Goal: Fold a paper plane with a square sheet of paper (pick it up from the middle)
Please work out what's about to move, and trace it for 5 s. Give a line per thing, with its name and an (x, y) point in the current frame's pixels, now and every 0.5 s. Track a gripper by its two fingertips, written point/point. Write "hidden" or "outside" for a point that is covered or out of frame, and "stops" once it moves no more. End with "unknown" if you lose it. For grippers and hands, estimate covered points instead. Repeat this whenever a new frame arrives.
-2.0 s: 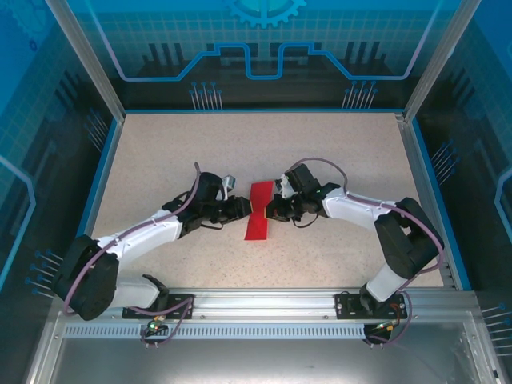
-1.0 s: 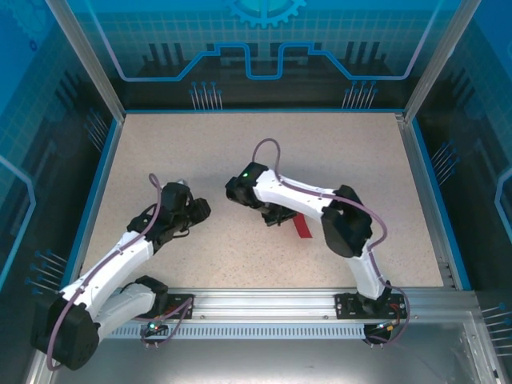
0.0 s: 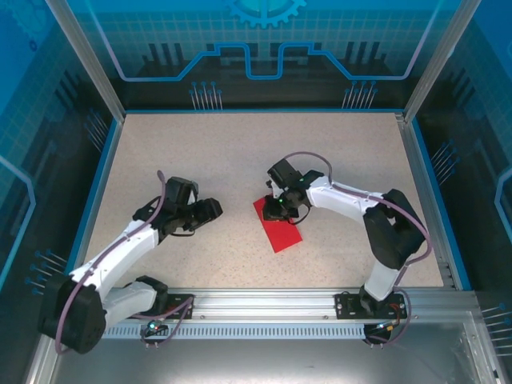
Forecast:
robot's left gripper: (206, 218)/(219, 211) (215, 220)/(227, 211) (226, 216)/(238, 206) (253, 200)/(262, 195) (259, 210)/(267, 206) (264, 206)/(271, 202) (264, 206)/(272, 203) (255, 208)/(269, 205) (259, 227)/(277, 234) (269, 234)/(286, 248) (273, 234)/(289, 249)
robot's right gripper: (266, 218)/(269, 219) (271, 224)/(274, 225) (265, 222)/(268, 224) (285, 201)/(290, 205) (285, 213)/(293, 217) (277, 219)/(282, 222) (279, 222)/(280, 223) (279, 216)/(285, 221) (295, 207)/(308, 217) (316, 200)/(335, 214) (315, 210)/(335, 223)

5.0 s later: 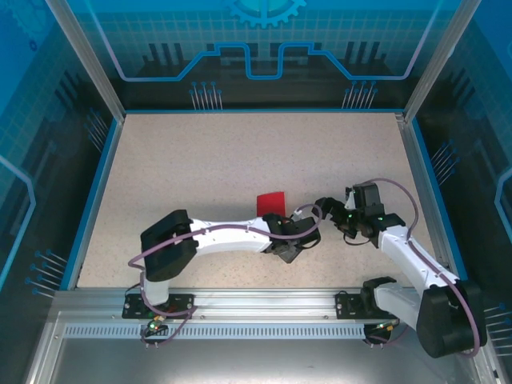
robot's left gripper: (273, 234)/(289, 249) (270, 232)/(285, 248) (271, 231)/(283, 243) (271, 233)/(286, 247) (270, 236)/(285, 252) (270, 236)/(287, 255) (270, 235)/(281, 246) (275, 237)/(275, 237) (269, 233)/(270, 233) stops
robot's right gripper: (315, 210)/(335, 223) (312, 215)/(332, 228) (310, 213)/(330, 227) (310, 213)/(329, 226) (309, 215)/(329, 228) (308, 215)/(328, 229) (308, 215)/(328, 229) (306, 215)/(323, 226) (292, 208)/(297, 210) (276, 205)/(279, 206) (275, 212)/(278, 213)

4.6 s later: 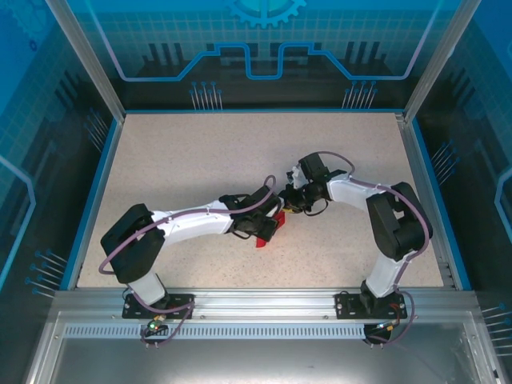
robot's left gripper: (269, 230)/(270, 230) (268, 230)/(270, 231) (266, 227)/(267, 228) (264, 224)/(265, 224) (262, 223)/(263, 224) (260, 223)/(261, 223) (258, 224)/(259, 225) (255, 227)/(256, 228) (253, 224)/(259, 228) (253, 226)/(256, 228) (259, 228)/(260, 229)
robot's right gripper: (276, 207)/(279, 209) (276, 213)/(279, 214) (281, 204)/(286, 205) (287, 204)/(294, 203) (275, 225)/(279, 216) (268, 225)/(270, 215) (262, 224)/(265, 214) (263, 229)/(265, 220) (265, 227)/(265, 224) (265, 227)/(265, 224) (280, 207)/(287, 200)

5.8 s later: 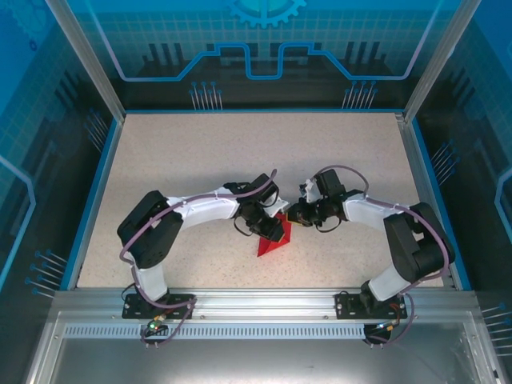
robot's left gripper: (278, 239)/(280, 240) (273, 237)/(274, 237) (271, 240)/(272, 241) (270, 237)/(271, 237) (267, 235)/(268, 235) stops
robot's right gripper: (286, 219)/(288, 220) (283, 226)/(284, 226) (282, 225)/(283, 225) (277, 218)/(278, 219) (279, 218)/(280, 218) (278, 218)/(279, 218) (278, 218)/(279, 218) (277, 217)/(278, 218) (277, 217)/(278, 217) (286, 221)/(286, 222) (266, 244)/(266, 244)

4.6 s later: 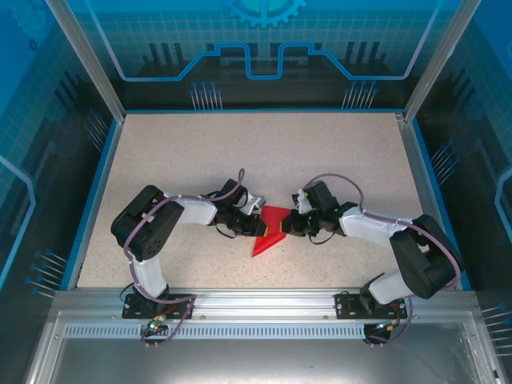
robot's right gripper: (281, 229)/(282, 229) (262, 246)/(262, 246) (256, 247)/(256, 247) (261, 252)/(261, 252) (270, 235)/(270, 235) (281, 223)/(281, 223) (282, 223)/(282, 223) (282, 223)/(282, 223) (276, 233)/(276, 233) (258, 255)/(258, 255) (258, 255)/(258, 255)

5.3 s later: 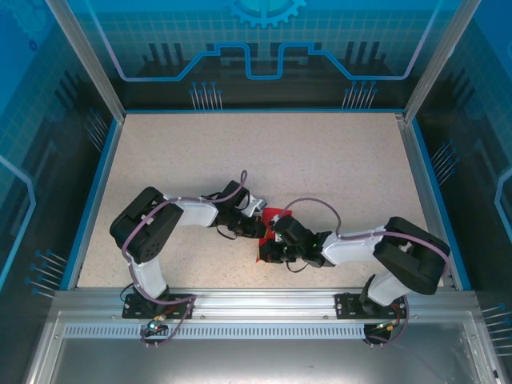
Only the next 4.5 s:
robot's right gripper: (260, 254)/(260, 254) (256, 259)/(256, 259) (263, 245)/(263, 245) (267, 251)/(267, 251) (272, 240)/(273, 240) (276, 240)/(276, 240) (282, 238)/(282, 238) (287, 229)/(287, 229) (289, 235)/(290, 235) (286, 231)/(287, 232)

